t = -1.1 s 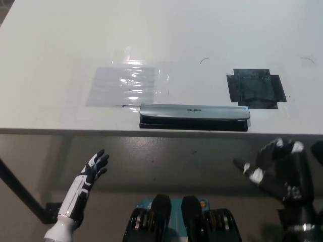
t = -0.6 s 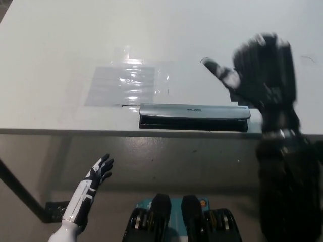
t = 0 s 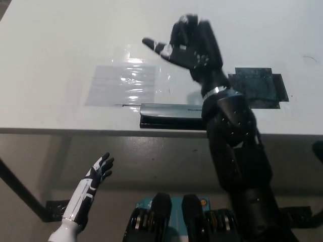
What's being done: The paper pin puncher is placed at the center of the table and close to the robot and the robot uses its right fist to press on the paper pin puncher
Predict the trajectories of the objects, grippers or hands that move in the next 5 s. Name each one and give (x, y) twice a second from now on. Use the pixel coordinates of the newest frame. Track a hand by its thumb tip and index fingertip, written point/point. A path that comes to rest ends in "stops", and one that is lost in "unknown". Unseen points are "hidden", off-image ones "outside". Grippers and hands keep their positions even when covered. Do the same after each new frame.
left robot hand: (98, 173)/(108, 153) (97, 171)/(106, 151) (96, 171)/(106, 152) (95, 172)/(105, 152) (94, 176)/(104, 156) (95, 178)/(104, 158) (95, 176)/(104, 157) (95, 173)/(104, 154) (95, 171)/(104, 150) (95, 176)/(104, 156) (95, 178)/(104, 159)
right robot hand: (143, 40)/(172, 42) (150, 92)/(166, 89) (149, 99)/(163, 95) (147, 100)/(158, 89) (154, 95)/(170, 92) (188, 76)/(215, 79) (226, 141)/(252, 135) (230, 198)/(254, 172) (212, 211)/(234, 157) (210, 214)/(233, 159) (210, 216)/(232, 161)

